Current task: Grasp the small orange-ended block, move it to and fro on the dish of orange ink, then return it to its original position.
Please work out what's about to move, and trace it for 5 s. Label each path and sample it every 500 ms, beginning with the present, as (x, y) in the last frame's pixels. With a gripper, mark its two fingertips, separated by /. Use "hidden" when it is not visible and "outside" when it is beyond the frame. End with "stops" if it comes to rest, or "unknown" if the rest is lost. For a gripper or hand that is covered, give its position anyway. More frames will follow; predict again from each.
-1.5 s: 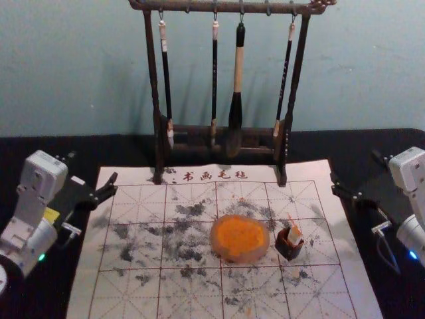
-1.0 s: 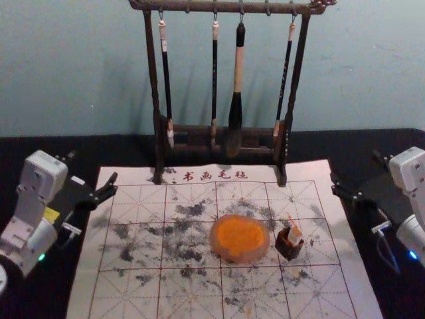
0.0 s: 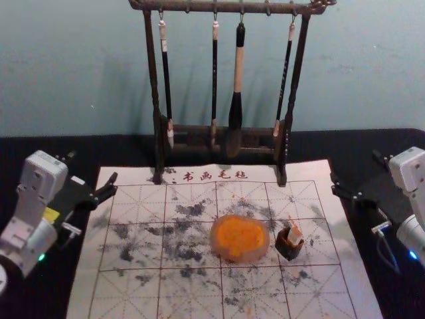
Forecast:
robot's right gripper: (335, 173)/(373, 152) (335, 173)/(373, 152) (336, 168)/(375, 147) (314, 188)/(352, 163) (290, 233)/(324, 206) (282, 245)/(314, 220) (278, 247)/(310, 223) (279, 245)/(311, 222) (280, 243)/(307, 223) (288, 238)/(301, 229) (294, 235)/(298, 233)

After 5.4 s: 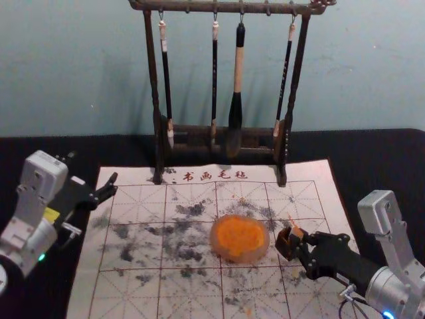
small orange-ended block: (294, 240) (296, 235) (299, 223) (293, 206) (269, 216) (248, 228) (237, 232) (232, 229) (238, 222) (250, 221) (250, 232)
robot's right gripper: (294, 235)/(298, 233) (298, 230)/(301, 227) (301, 216)/(305, 214) (295, 199)/(298, 197) (270, 210)/(273, 206) (247, 222)/(250, 219) (236, 227)/(238, 223) (230, 225)/(233, 221) (236, 216)/(239, 213) (251, 214)/(253, 211) (251, 226)/(253, 222)

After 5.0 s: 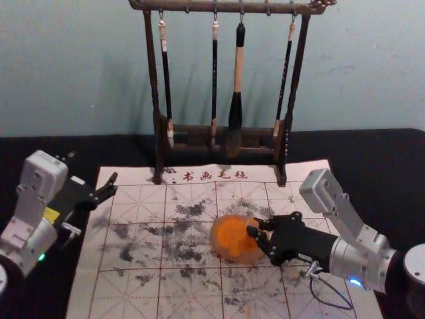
small orange-ended block: (250, 232) (242, 235) (242, 227) (242, 220) (250, 222) (253, 226) (246, 228) (238, 230) (240, 227) (245, 222) (250, 222)
robot's right gripper: (251, 226)/(253, 222) (242, 229)/(244, 225) (234, 225)/(237, 221) (239, 215)/(242, 212) (254, 214)/(256, 210) (256, 222)/(258, 218) (245, 227)/(248, 224) (237, 226)/(239, 222) (236, 221)/(238, 217) (242, 214)/(245, 211) (252, 215)/(254, 212)

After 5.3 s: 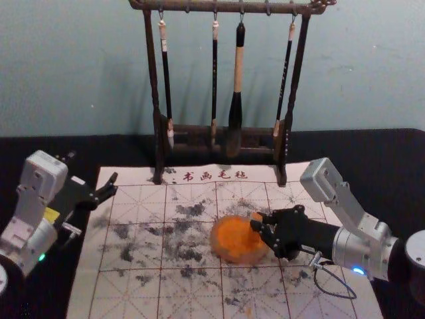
small orange-ended block: (254, 226) (245, 231) (237, 229) (245, 219) (270, 207) (288, 209) (303, 222) (304, 227) (296, 229) (292, 232) (289, 236)
robot's right gripper: (254, 220)/(257, 216) (245, 227)/(248, 223) (235, 224)/(237, 221) (242, 215)/(245, 212) (264, 203)/(267, 200) (303, 199)/(306, 195) (313, 217)/(316, 213) (304, 221)/(307, 217) (297, 222)/(300, 218) (291, 226)/(294, 222) (288, 231)/(290, 227)

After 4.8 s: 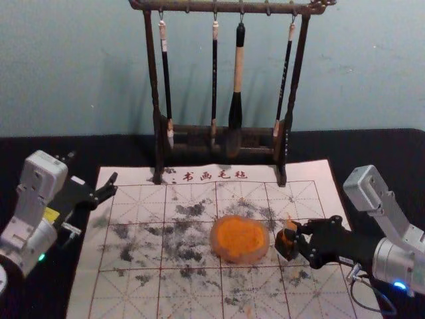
robot's right gripper: (289, 229)/(291, 226) (288, 232)/(290, 228) (288, 232)/(291, 229) (289, 232)/(291, 229) (283, 237)/(293, 223) (277, 244)/(298, 216) (278, 234)/(304, 202) (319, 189)/(358, 166) (337, 228)/(377, 209) stops

